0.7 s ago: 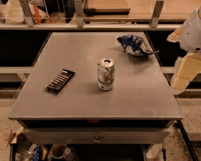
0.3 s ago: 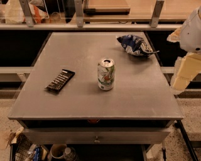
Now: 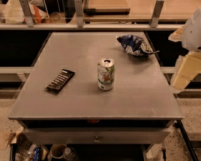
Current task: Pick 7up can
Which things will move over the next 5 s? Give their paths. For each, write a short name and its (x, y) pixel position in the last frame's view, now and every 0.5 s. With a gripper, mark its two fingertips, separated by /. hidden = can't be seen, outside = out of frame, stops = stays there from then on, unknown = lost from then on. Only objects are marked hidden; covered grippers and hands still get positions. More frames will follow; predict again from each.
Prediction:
robot gripper: (174, 91)/(170, 38) (181, 84)/(190, 37) (177, 81)/(193, 39) (165, 83)/(181, 44) (155, 85)/(171, 47) (147, 86)/(164, 48) (136, 90)/(152, 52) (124, 93)/(140, 55) (114, 94)/(130, 57) (106, 94)/(122, 58) (102, 90)/(117, 60)

